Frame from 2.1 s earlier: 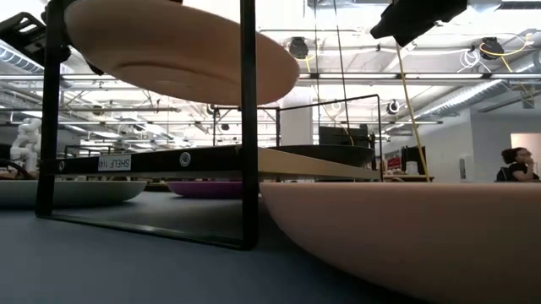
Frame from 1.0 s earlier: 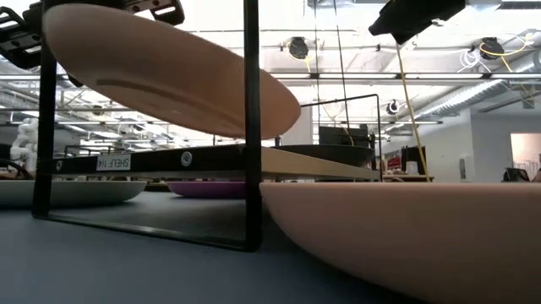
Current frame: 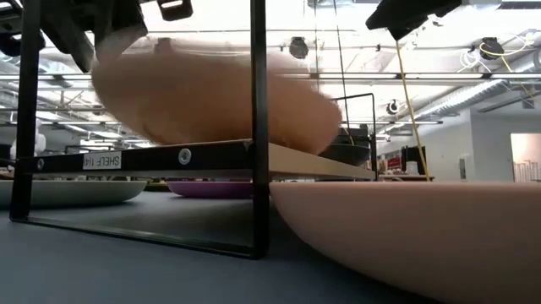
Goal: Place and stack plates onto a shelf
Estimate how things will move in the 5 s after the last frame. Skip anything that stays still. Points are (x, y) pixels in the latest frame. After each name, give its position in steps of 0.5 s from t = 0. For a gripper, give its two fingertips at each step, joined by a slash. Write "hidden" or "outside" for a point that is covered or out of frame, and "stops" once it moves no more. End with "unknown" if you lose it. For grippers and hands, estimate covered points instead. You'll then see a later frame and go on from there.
peach plate: (215, 102) (208, 111) (202, 115) (200, 113) (205, 114) (207, 115) (204, 116) stops
peach plate: (433, 236) (433, 236) (433, 236) (435, 236) (440, 236) stops
robot's left gripper: (102, 65)/(84, 70) (133, 69)/(91, 79) (142, 75)/(100, 82) (187, 59)/(152, 62) (204, 42)/(181, 41) (193, 20)/(173, 11) (168, 12)/outside (138, 39)/(108, 25) (136, 112)/(106, 111) (132, 128)/(101, 128) (143, 124)/(113, 123)
robot's right gripper: (361, 29)/(361, 29) (361, 29)/(361, 29) (362, 31)/(362, 31) (377, 39)/(377, 39) (364, 84)/(364, 84) (340, 108)/(340, 108) (329, 130)/(329, 130) (340, 136)/(340, 136) (397, 101)/(397, 101) (379, 79)/(379, 79) (378, 75)/(378, 75)

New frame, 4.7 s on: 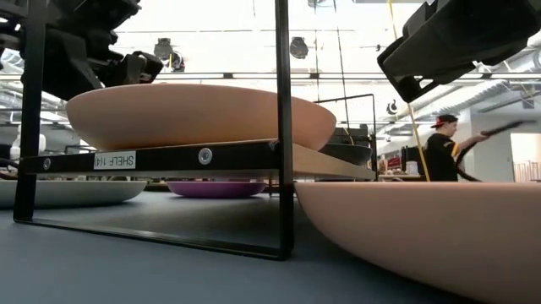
peach plate: (201, 117) (201, 117) (201, 117) (201, 118) (199, 117) (208, 114) (215, 118) (222, 122) stops
robot's left gripper: (146, 117)/(117, 116) (136, 124)/(104, 124) (150, 119)/(122, 119) (139, 110)/(110, 109) (131, 145)/(100, 147) (148, 135)/(122, 137) (152, 138)/(127, 142) (153, 126)/(131, 128) (165, 88)/(149, 88) (169, 87)/(154, 88) (170, 85)/(156, 84)
robot's right gripper: (379, 79)/(379, 79) (369, 76)/(369, 76) (328, 124)/(328, 124) (327, 128)/(327, 128) (322, 131)/(322, 131) (324, 140)/(324, 140) (342, 140)/(342, 140) (407, 95)/(407, 95) outside outside outside

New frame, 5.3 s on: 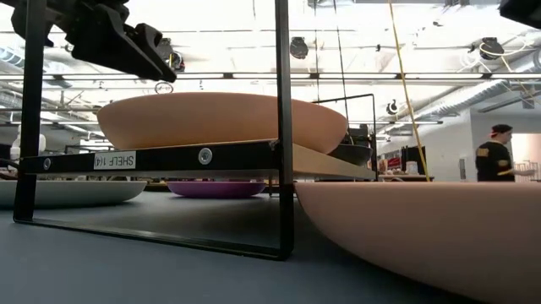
robot's left gripper: (175, 78)/(161, 76) (176, 86)/(164, 85) (45, 119)/(9, 106) outside outside outside outside outside outside outside outside
robot's right gripper: outside (480, 43)/(466, 54) (444, 45)/(434, 52) (423, 55)/(414, 59) (425, 55)/(416, 59) (429, 54)/(419, 59) (432, 35)/(419, 44) (432, 35)/(419, 44) (432, 35)/(419, 44) (446, 78)/(432, 82) (471, 77)/(454, 83)

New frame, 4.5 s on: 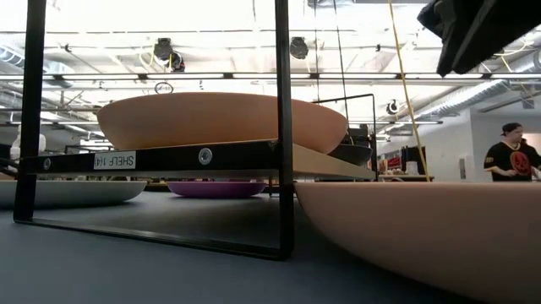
black plate: hidden hidden hidden (293, 18) (298, 26) (298, 28) (299, 28) (303, 30) (300, 62) (300, 92) (303, 111)
robot's left gripper: outside outside outside (255, 20)/(256, 20) (254, 27)/(254, 27) (255, 25)/(256, 24) (261, 14)/(267, 7) (237, 16)/(244, 9) (198, 4)/outside (191, 11)/(195, 2) (189, 15)/(192, 7)
robot's right gripper: (446, 78)/(432, 82) (471, 77)/(454, 83) (445, 46)/(432, 50) outside (342, 41)/(335, 30) (335, 44)/(335, 43) (334, 43)/(334, 43) (335, 44)/(335, 44) (328, 61)/(328, 61) (313, 87)/(313, 87) (310, 105)/(310, 105)

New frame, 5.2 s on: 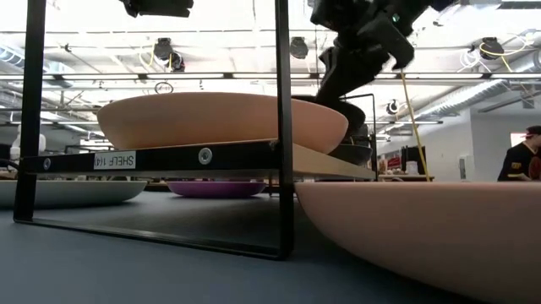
black plate: (305, 117) (314, 132) (314, 133) (314, 144) (314, 144) (314, 144) (315, 144) (318, 144) stops
robot's right gripper: (311, 111)/(311, 111) (320, 129)/(320, 129) (320, 129)/(320, 129) (323, 119)/(320, 118) (310, 111)/(310, 111) (310, 127)/(310, 127) (315, 140)/(315, 140) (316, 142)/(316, 142) (314, 140)/(314, 140) (297, 95)/(297, 95) (316, 42)/(316, 42)

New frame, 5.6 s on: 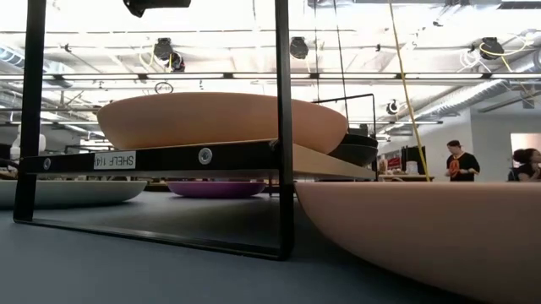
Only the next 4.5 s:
peach plate: (445, 236) (445, 236) (445, 236) (451, 216) (448, 164) (428, 84) (407, 3) (354, 4) (338, 7) (335, 6)
robot's left gripper: (189, 2)/outside outside outside outside outside outside outside outside outside outside

